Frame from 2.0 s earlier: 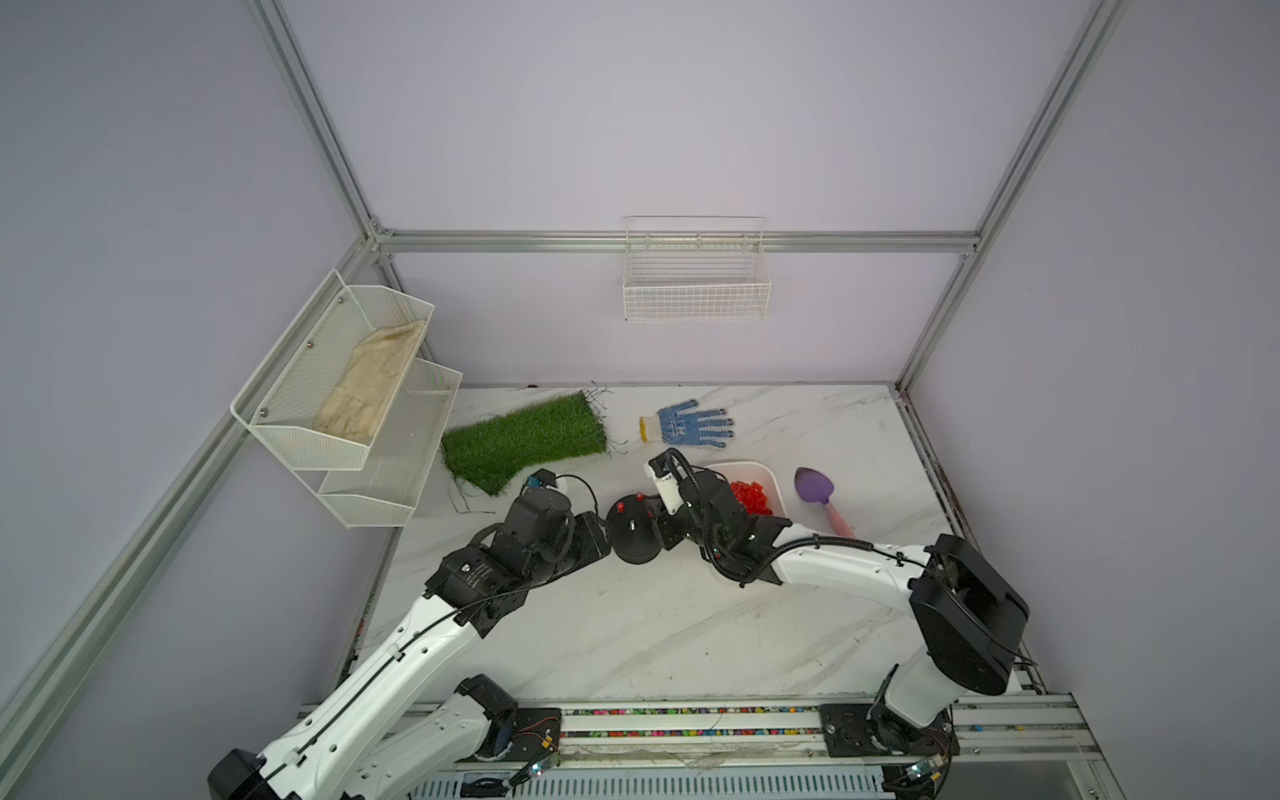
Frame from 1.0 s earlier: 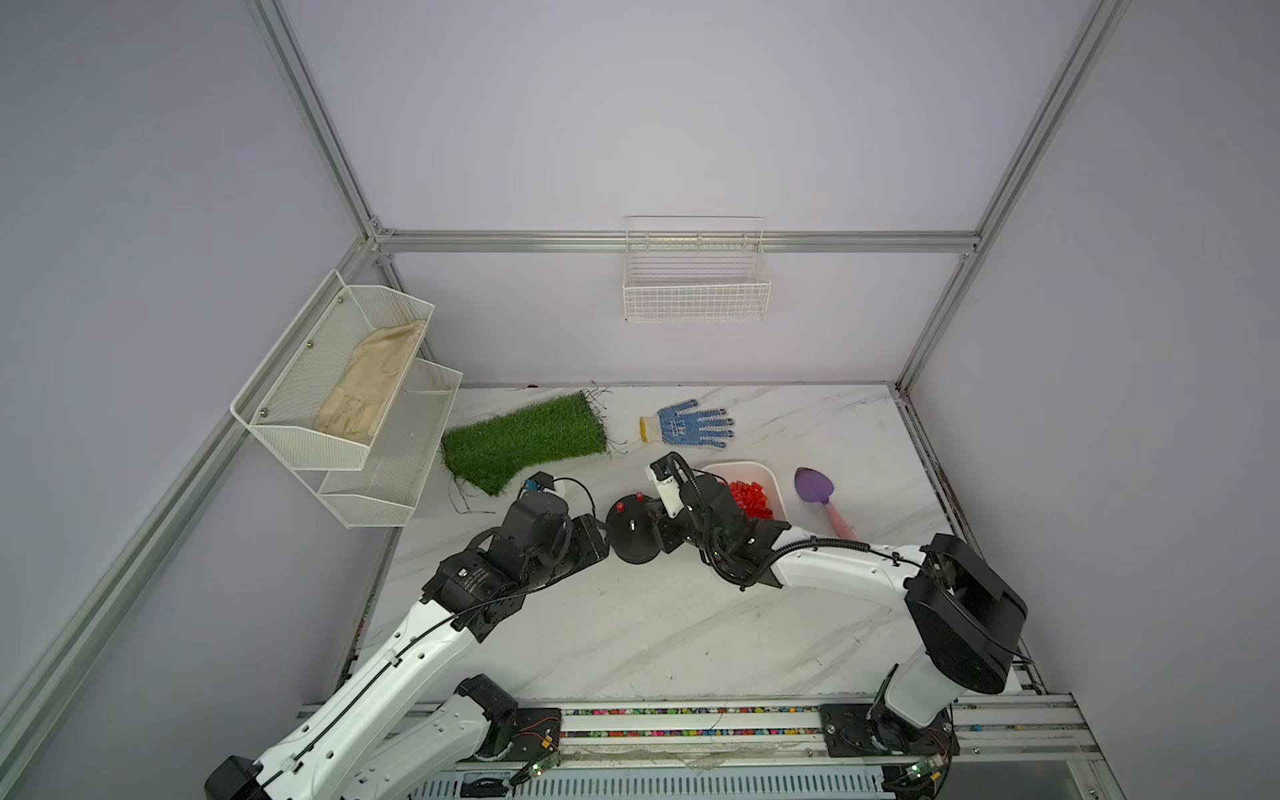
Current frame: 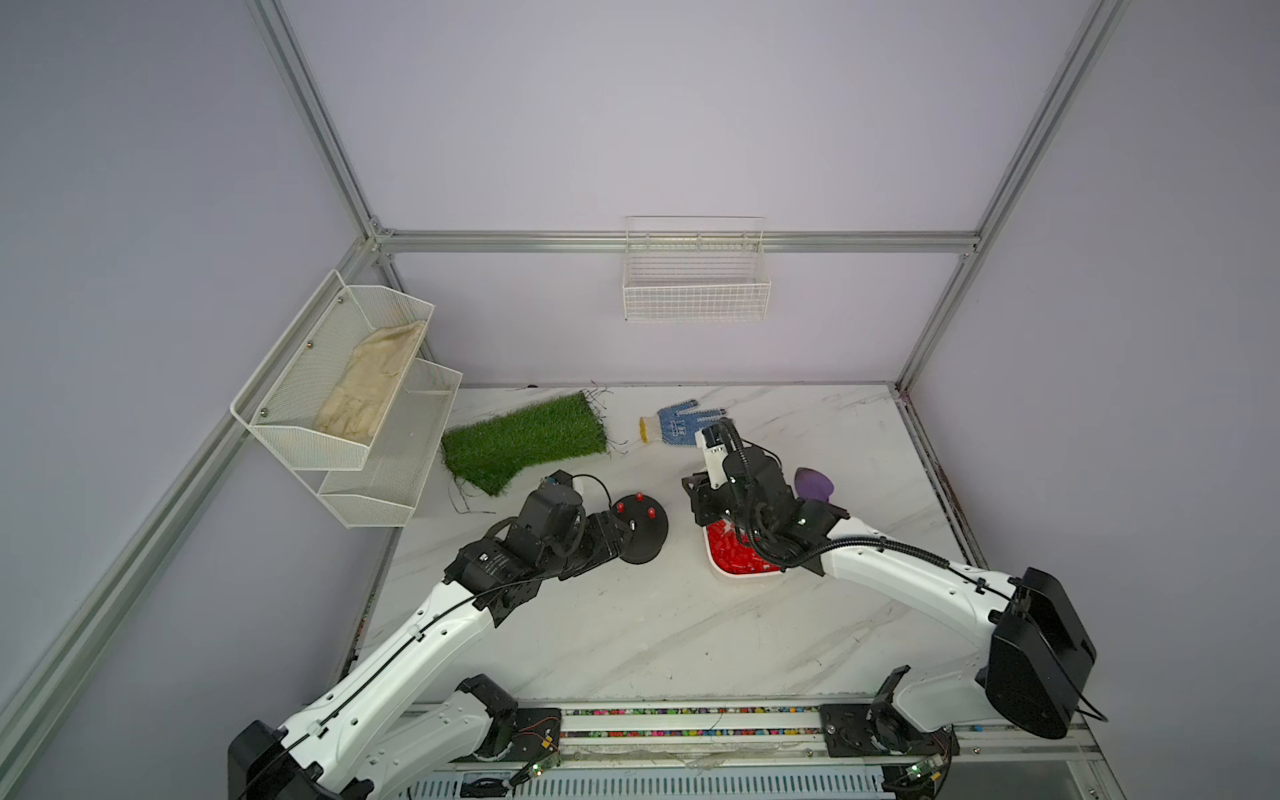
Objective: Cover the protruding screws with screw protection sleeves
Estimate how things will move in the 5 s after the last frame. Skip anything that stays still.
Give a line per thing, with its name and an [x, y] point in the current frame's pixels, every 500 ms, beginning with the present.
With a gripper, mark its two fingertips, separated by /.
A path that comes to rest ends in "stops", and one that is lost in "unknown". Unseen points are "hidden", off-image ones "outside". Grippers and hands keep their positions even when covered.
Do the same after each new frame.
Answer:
red screw protection sleeve: [720, 526] [720, 526] [720, 526] [720, 526] [720, 526] [720, 526] [720, 524] [722, 510] [716, 474] [687, 495] [678, 507]
robot's left gripper: [606, 544]/[631, 531] [634, 552]/[660, 543] [639, 543]/[666, 535] [638, 542]/[665, 534] [637, 540]/[663, 532] [636, 539]/[662, 531] [635, 538]/[661, 529] [633, 536]/[659, 527] [627, 504]/[648, 494] [665, 494]/[678, 486] [672, 498]/[681, 494]
robot's right gripper: [683, 481]/[693, 477] [727, 487]/[736, 487] [726, 512]/[736, 513] [723, 519]/[735, 520] [719, 521]/[732, 522] [720, 522]/[728, 522] [722, 522]/[726, 522] [724, 507]/[728, 507] [718, 483]/[721, 481] [684, 507]/[686, 504] [681, 514]/[683, 511]

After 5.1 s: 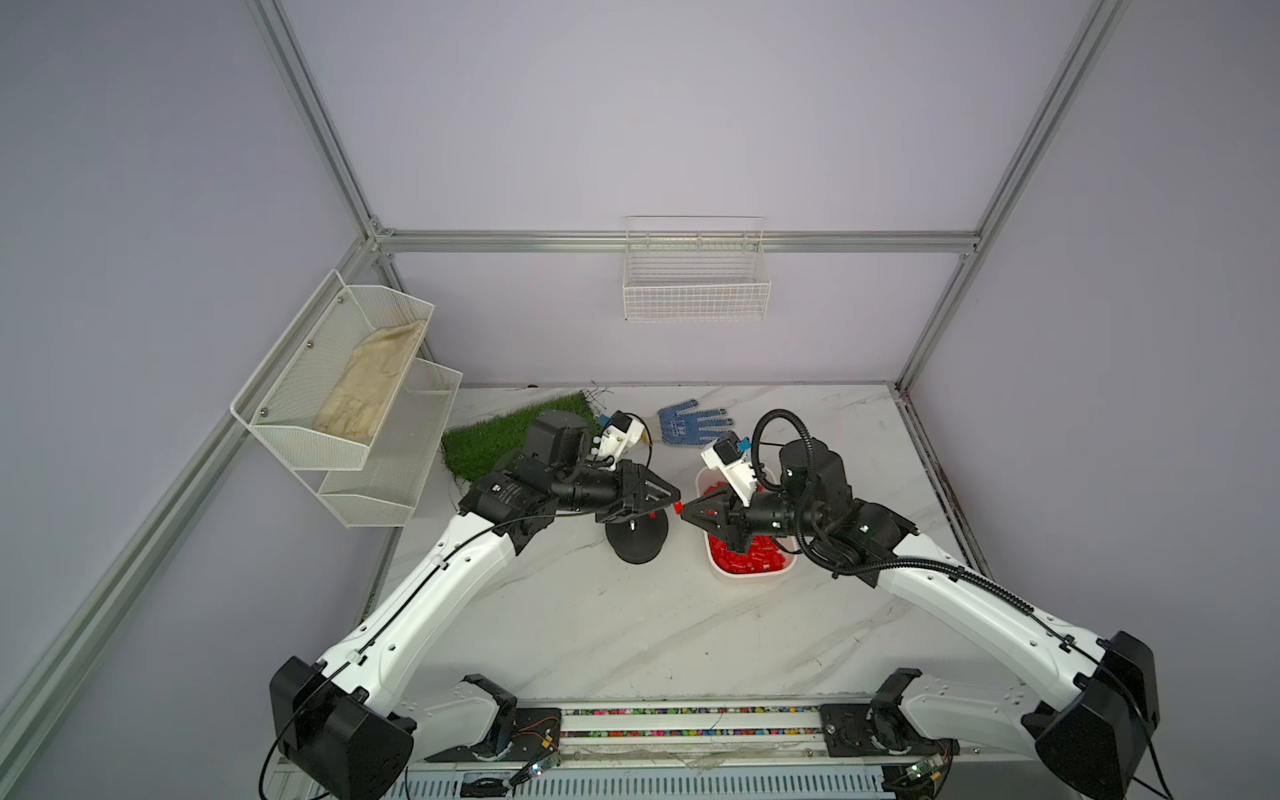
red screw protection sleeve: [678, 508] [678, 512] [674, 514] [674, 512] [672, 514] [666, 512] [644, 504] [634, 510] [626, 515] stops
robot's left gripper: [671, 499]/[680, 495] [667, 506]/[679, 500] [669, 507]/[680, 501] [671, 504]/[677, 501] [672, 505]/[675, 504] [668, 505]/[669, 505] [642, 494]/[644, 494] [627, 501]/[629, 500] [631, 503]/[634, 502] stops

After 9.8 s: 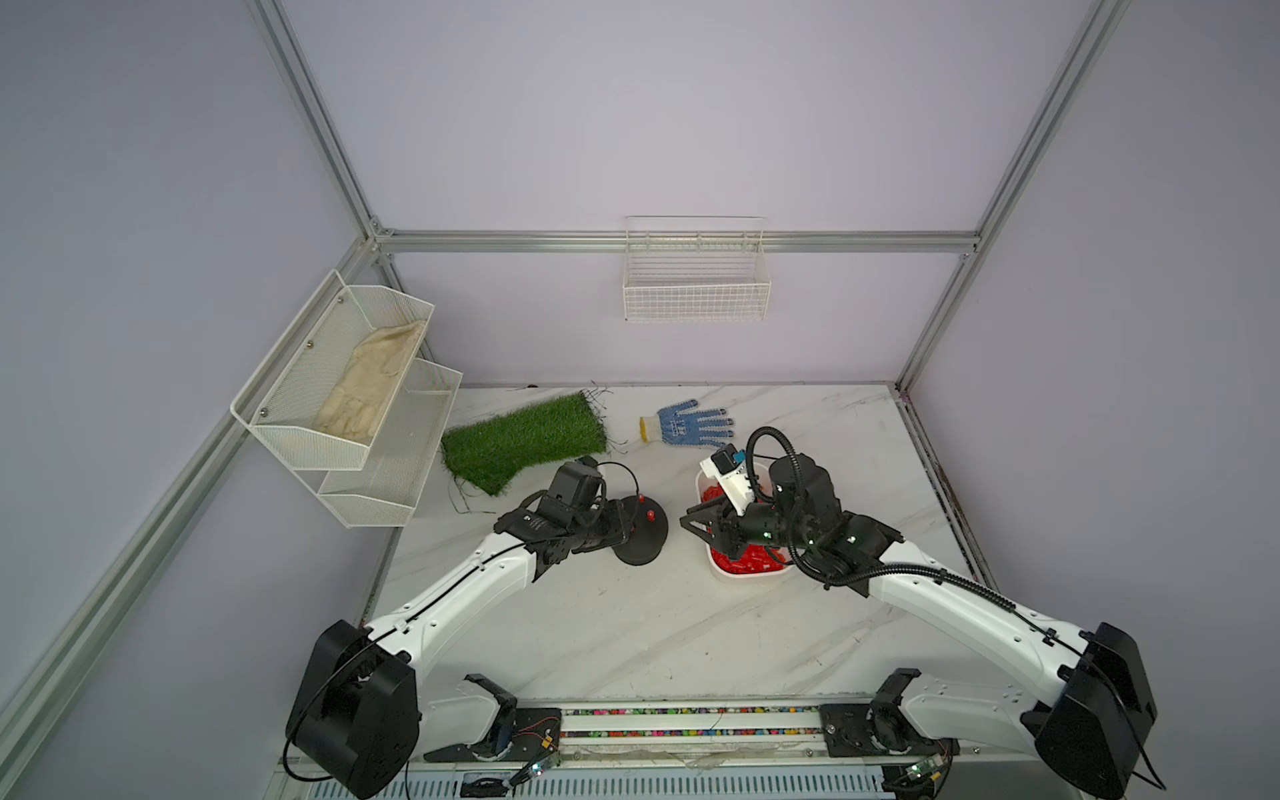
robot's left gripper: [621, 526]/[632, 522] [618, 527]/[633, 523] [619, 526]/[630, 522] [620, 526]/[631, 523] [614, 524]/[627, 520] [594, 509]/[618, 504] [552, 521]/[604, 511] [482, 486]/[542, 475] [457, 500]/[509, 488] [474, 495]/[523, 485] [478, 490]/[528, 481]
robot's right gripper: [681, 522]/[688, 515] [680, 523]/[687, 515] [680, 523]/[687, 515] [680, 523]/[687, 515] [681, 522]/[688, 515] [682, 519]/[692, 509] [683, 509]/[720, 490] [798, 441]/[850, 452] [826, 482]/[875, 494] [820, 473]/[866, 483] [813, 471]/[859, 479]

